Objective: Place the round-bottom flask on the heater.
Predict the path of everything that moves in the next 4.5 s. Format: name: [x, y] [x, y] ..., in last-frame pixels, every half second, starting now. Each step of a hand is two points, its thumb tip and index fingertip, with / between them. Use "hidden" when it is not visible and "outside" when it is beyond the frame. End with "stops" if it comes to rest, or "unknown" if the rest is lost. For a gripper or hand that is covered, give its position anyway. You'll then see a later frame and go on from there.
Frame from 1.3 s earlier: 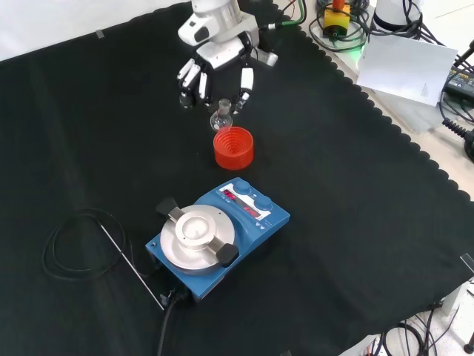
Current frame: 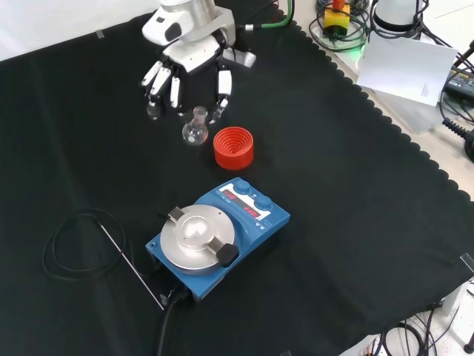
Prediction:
clear glass round-bottom flask: [196, 128] [196, 168] [207, 191] [206, 202] [202, 209] [198, 213] [195, 217] [195, 219] stops
five-fingered robot hand: [210, 122]/[188, 119] [211, 160]/[187, 159] [222, 181]/[197, 185] [221, 191]/[197, 197] [216, 197]/[192, 203] [212, 201]/[188, 208] [208, 205]/[184, 211] [208, 206]/[184, 214] [207, 207]/[180, 215] [213, 202]/[177, 215]

